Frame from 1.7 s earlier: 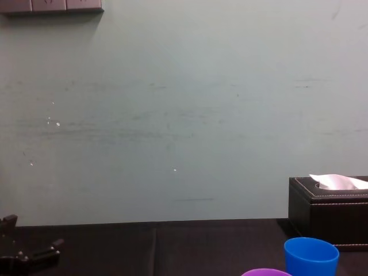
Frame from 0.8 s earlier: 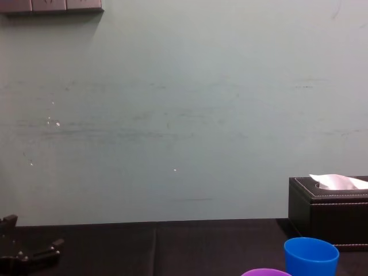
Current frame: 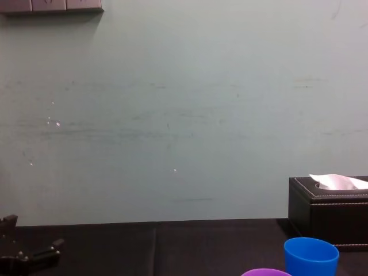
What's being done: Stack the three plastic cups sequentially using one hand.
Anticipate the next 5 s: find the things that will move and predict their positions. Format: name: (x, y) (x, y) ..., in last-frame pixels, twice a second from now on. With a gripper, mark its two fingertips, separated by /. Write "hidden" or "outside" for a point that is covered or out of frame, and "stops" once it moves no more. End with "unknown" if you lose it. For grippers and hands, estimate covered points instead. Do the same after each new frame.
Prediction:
yellow plastic cup: hidden hidden hidden (367, 275) (364, 240) (333, 200) (313, 202) (312, 214) (312, 220) (311, 227) (311, 233)
right gripper: outside outside outside (350, 274)/(367, 259) (335, 230)/(366, 218) (300, 186)/(339, 178) (282, 189)/(320, 181) (282, 202)/(320, 192) (281, 210)/(320, 199) (280, 218)/(320, 206) (279, 225)/(320, 213)

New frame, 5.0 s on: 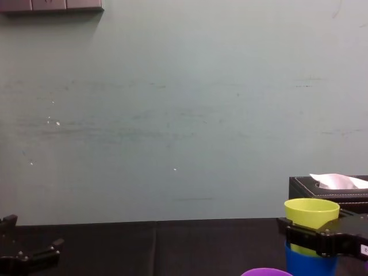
yellow plastic cup: (311, 233) (311, 259) (311, 264) stops
right gripper: (279, 225)/(320, 213) (278, 226)/(321, 212) (281, 213)/(325, 199) (315, 238)/(350, 223) (349, 275)/(367, 259) outside outside outside (262, 275)/(309, 275) (256, 275)/(302, 275) (246, 275)/(291, 275)

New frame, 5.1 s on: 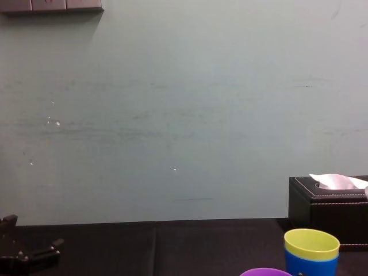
purple plastic cup: (267, 275) (269, 275) (276, 258) (292, 210) (307, 192) (313, 204) (314, 219) (315, 233) (316, 239) (317, 254) (317, 256)
right gripper: (244, 275)/(289, 275) (241, 275)/(283, 274) (244, 252)/(284, 241) (259, 196)/(299, 185) (276, 174)/(315, 165) (282, 188)/(321, 178) (284, 205)/(322, 193) (285, 221)/(323, 209) (286, 228)/(325, 215) (283, 230)/(325, 214) (284, 215)/(326, 200)

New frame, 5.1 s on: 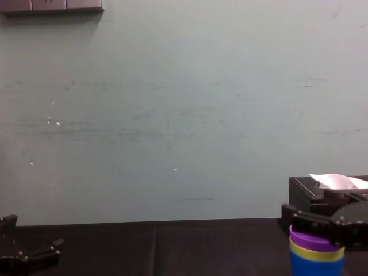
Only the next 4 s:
right gripper: (284, 212)/(327, 197) (336, 190)/(367, 178) outside outside outside outside outside outside outside

